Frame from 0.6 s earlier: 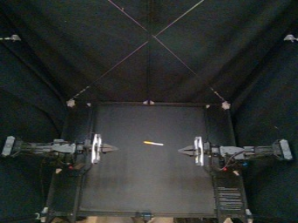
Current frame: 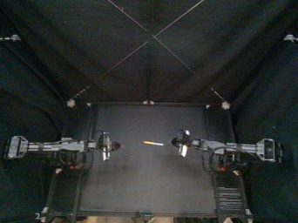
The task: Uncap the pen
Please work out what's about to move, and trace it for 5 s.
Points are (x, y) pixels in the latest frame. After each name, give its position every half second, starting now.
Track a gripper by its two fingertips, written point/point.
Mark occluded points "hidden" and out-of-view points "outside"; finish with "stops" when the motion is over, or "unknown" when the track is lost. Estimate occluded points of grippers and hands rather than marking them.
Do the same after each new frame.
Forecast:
white pen body: (154, 143) (154, 143) (154, 143) (153, 143) (148, 144) (143, 147) (142, 148) (143, 148) (145, 147) (149, 146) (152, 145)
orange pen cap: (147, 142) (147, 142) (147, 142) (146, 142) (141, 143) (136, 147) (135, 148) (135, 148) (133, 148) (130, 148) (127, 147)
robot's left gripper: (123, 147)/(123, 147) (126, 147)/(126, 148) (127, 143)/(127, 152) (130, 143)/(130, 153) (131, 143)/(131, 153) (134, 143)/(134, 153) (135, 144)/(135, 151) (135, 146)/(135, 150) (133, 146)/(133, 150) (128, 147)/(128, 150) (126, 147)/(126, 150)
robot's right gripper: (173, 146)/(173, 146) (165, 147)/(166, 144) (163, 150)/(164, 143) (164, 150)/(164, 145) (157, 151)/(157, 147) (153, 153)/(153, 149) (152, 154)/(152, 150) (154, 154)/(154, 150) (157, 152)/(157, 148) (160, 151)/(160, 147) (161, 151)/(162, 147)

